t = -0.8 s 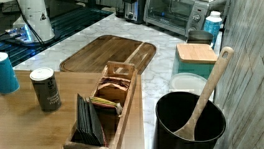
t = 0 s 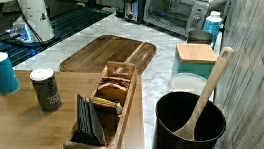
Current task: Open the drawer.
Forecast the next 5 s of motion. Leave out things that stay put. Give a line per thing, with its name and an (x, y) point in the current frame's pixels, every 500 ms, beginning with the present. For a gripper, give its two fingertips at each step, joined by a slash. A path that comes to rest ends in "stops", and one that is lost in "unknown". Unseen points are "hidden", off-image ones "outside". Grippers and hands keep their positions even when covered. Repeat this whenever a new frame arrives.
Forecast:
black robot gripper: outside outside (108, 9)/(111, 2) (104, 23)/(107, 15) (94, 37)/(99, 29) (85, 51)/(91, 42) (77, 60)/(86, 52) (68, 67)/(81, 60) (65, 72)/(78, 66) (67, 73)/(79, 66) (70, 73)/(80, 66)

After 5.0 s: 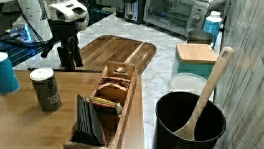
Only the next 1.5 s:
wooden drawer: (67, 93) (71, 84) (76, 73) (80, 64)
black robot gripper: (70, 73)/(80, 66) (75, 65)/(86, 59) (81, 54)/(91, 49) (86, 46)/(95, 41)

